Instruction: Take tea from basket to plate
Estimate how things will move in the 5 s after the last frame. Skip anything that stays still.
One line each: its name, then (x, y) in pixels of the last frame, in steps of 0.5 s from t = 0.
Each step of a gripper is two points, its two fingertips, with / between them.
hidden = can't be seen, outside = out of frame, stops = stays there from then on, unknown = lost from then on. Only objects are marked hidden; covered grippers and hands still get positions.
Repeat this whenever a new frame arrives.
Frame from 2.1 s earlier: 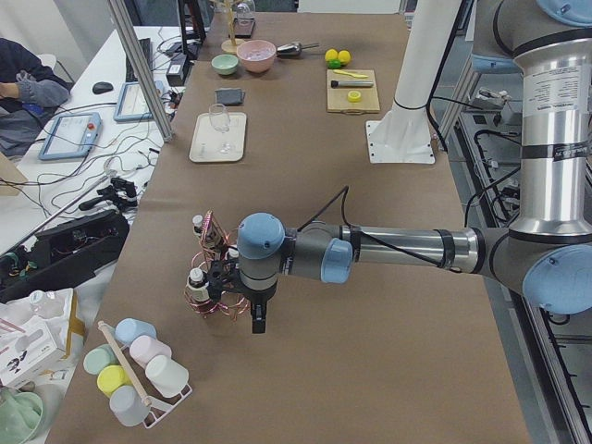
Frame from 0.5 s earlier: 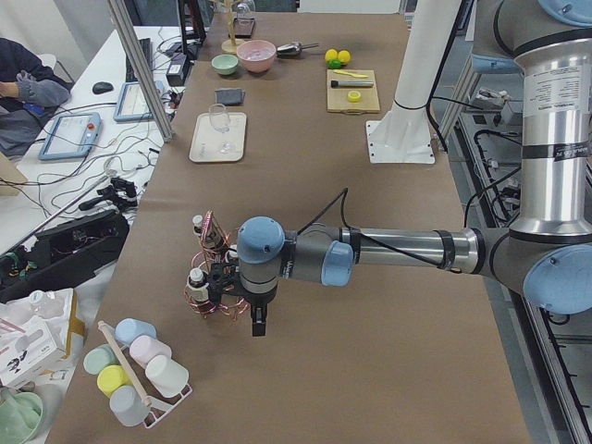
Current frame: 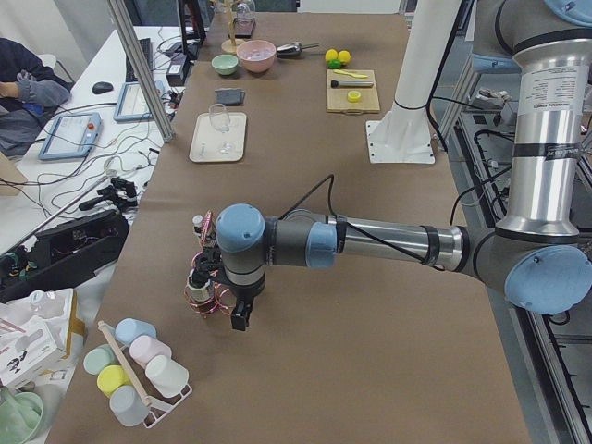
robot's left gripper: (245, 325)/(256, 291) (206, 292)/(234, 269) (205, 254)/(240, 242) (202, 237)/(238, 233) (197, 228)/(232, 227) (194, 228)/(228, 229) (197, 233)/(225, 233) (200, 232)/(227, 232) (204, 233)/(227, 233) (214, 236)/(222, 235) (210, 227)/(218, 227)

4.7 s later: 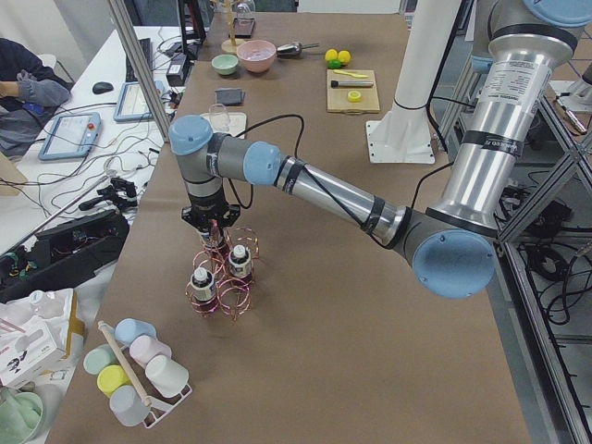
copper wire basket: (223, 272) (230, 257) (236, 243) (242, 226) (247, 205) (252, 184) (262, 169) (273, 157) (283, 143) (293, 131) (300, 126)
tea bottle with white cap: (214, 240) (218, 227) (223, 215) (227, 200) (233, 179) (238, 159) (248, 147) (259, 137) (268, 124) (277, 113) (283, 107)
tea bottle with white cap: (204, 290) (210, 276) (216, 262) (221, 245) (227, 222) (233, 200) (244, 185) (257, 173) (269, 159) (280, 146) (287, 140)
tea bottle with white cap: (240, 265) (245, 251) (250, 236) (254, 220) (259, 199) (263, 179) (272, 164) (283, 152) (292, 138) (301, 127) (307, 121)
robot's left gripper: (213, 234)/(221, 234) (210, 222)/(218, 222) (212, 206)/(220, 206) (216, 182)/(224, 183) (226, 163)/(234, 163) (237, 144)/(244, 144) (249, 126)/(256, 126) (258, 111)/(265, 111) (272, 98)/(278, 98) (280, 90)/(286, 90) (286, 87)/(291, 87)

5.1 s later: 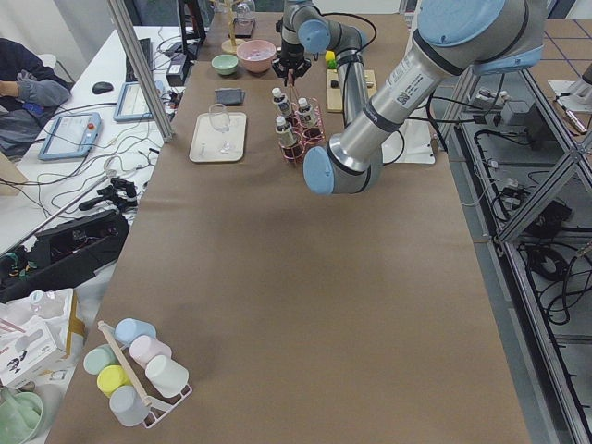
robot's right gripper: (301, 3)/outside (302, 3)/outside (298, 2)/outside (281, 5)/outside (269, 28)/(267, 21) (260, 47)/(254, 43) (245, 51)/(238, 48) (254, 69)/(244, 67) (265, 77)/(255, 76) (279, 92)/(269, 91) (282, 94)/(272, 93)

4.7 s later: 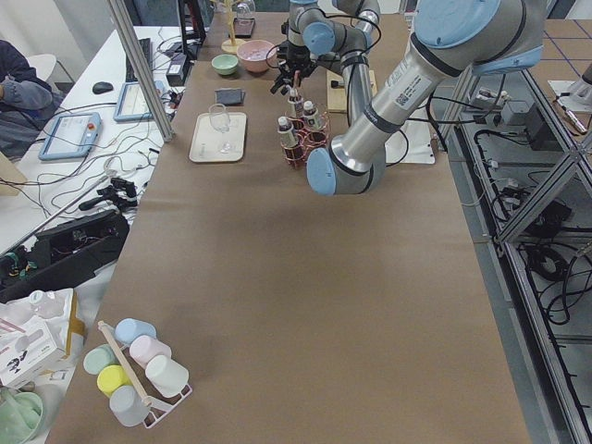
tea bottle with white cap: (297, 108) (294, 108) (291, 108) (290, 108) (289, 107) (289, 107) (292, 104) (297, 101) (298, 98) (294, 93) (290, 88)
robot's right gripper: (281, 94)/(271, 92) (283, 92)/(273, 91) (285, 90)/(275, 88) (283, 92)/(274, 91) (281, 96)/(273, 94) (278, 97)/(274, 96) (279, 93)/(276, 92) (285, 85)/(281, 85) (295, 76)/(290, 76) (296, 72)/(292, 72) (288, 63)/(284, 63)

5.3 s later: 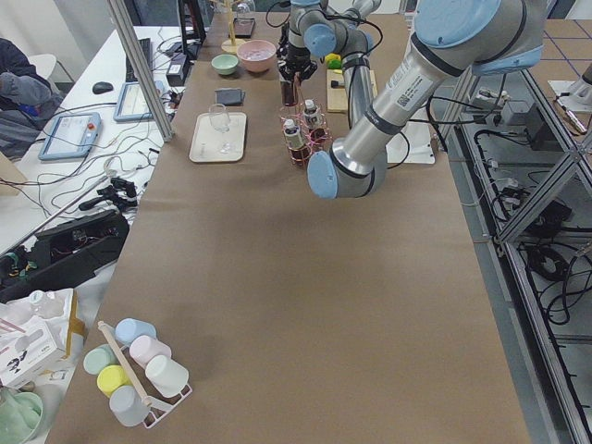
copper wire basket: (305, 129) (301, 127) (297, 125) (292, 125) (277, 139) (262, 153) (248, 184) (236, 215) (241, 228) (244, 241) (245, 254)
tea bottle with white cap: (287, 84) (278, 80) (269, 75) (260, 72) (242, 81) (224, 91) hidden hidden hidden hidden hidden
tea bottle with white cap: (295, 142) (290, 141) (286, 141) (280, 142) (264, 157) (247, 172) (230, 204) (214, 236) (222, 253) (224, 267) (224, 279)
tea bottle with white cap: (314, 121) (310, 121) (306, 120) (301, 120) (287, 134) (272, 148) (259, 179) (247, 210) (254, 223) (258, 237) (259, 250)
robot's left gripper: (293, 89)/(298, 89) (290, 89)/(296, 89) (285, 88)/(291, 88) (273, 90)/(279, 90) (253, 104)/(260, 105) (233, 127)/(240, 127) (220, 150)/(228, 151) (217, 170)/(225, 171) (218, 190)/(227, 191) (222, 206)/(231, 207) (223, 220)/(231, 220)
robot's right gripper: (283, 55)/(278, 55) (274, 41)/(270, 41) (262, 40)/(258, 40) (242, 53)/(238, 51) (220, 66)/(217, 63) (211, 77)/(208, 74) (213, 86)/(210, 83) (214, 88)/(211, 85) (214, 89)/(211, 86) (219, 88)/(211, 80) (228, 74)/(220, 66)

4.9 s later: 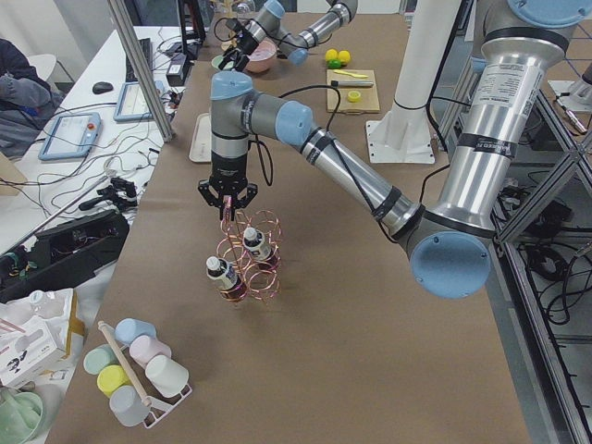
copper wire basket: (247, 253) (235, 263) (238, 270) (236, 268) stops
tea bottle with white cap: (227, 278) (209, 285) (211, 292) (209, 289) stops
tea bottle with white cap: (261, 249) (246, 259) stops
robot's left gripper: (223, 218)/(232, 218) (215, 231)/(224, 232) (212, 236)/(220, 237) (213, 237)/(221, 238) (215, 235)/(224, 235) (218, 231)/(226, 231) (211, 230)/(236, 229) (203, 232)/(238, 230) (199, 243)/(236, 234) (209, 250)/(236, 228) (224, 258)/(231, 229)
robot's right gripper: (226, 77)/(218, 69) (251, 53)/(244, 45) (274, 37)/(271, 28) (292, 18)/(293, 11) (307, 14)/(309, 7) (314, 12)/(317, 6) (310, 8)/(314, 1) stops

